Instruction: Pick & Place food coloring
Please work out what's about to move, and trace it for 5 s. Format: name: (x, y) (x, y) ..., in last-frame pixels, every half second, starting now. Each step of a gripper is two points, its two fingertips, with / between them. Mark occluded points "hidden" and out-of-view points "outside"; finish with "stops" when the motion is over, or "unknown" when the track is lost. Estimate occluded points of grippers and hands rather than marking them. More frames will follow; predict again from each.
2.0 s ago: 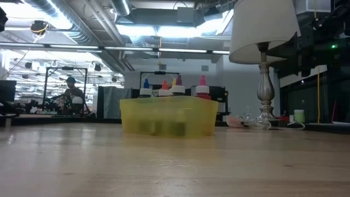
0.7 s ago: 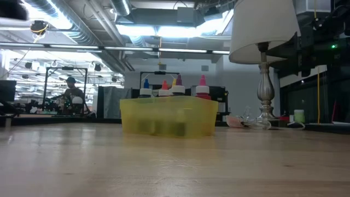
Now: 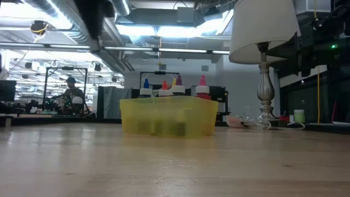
small food coloring bottle: (95, 40) (141, 63) (151, 84) (160, 97) (162, 108) (161, 119) (162, 122) stops
robot's left gripper: (97, 42)/(95, 40) (141, 63)/(141, 62) (154, 87)/(155, 87) (160, 94)/(162, 95) (163, 101)/(165, 102) (159, 111)/(160, 112) (164, 112)/(166, 113) (165, 113)/(167, 114) (163, 112)/(167, 115) (164, 88)/(169, 87) (139, 49)/(124, 37)

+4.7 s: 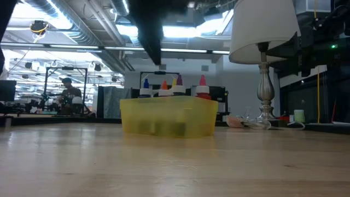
robot's left gripper: (161, 68)/(162, 62) (117, 47)/(95, 34) (91, 53)/(64, 35) (90, 62)/(70, 52) (91, 79)/(82, 72) (94, 71)/(86, 64) (96, 50)/(91, 43) (92, 53)/(96, 50) stops

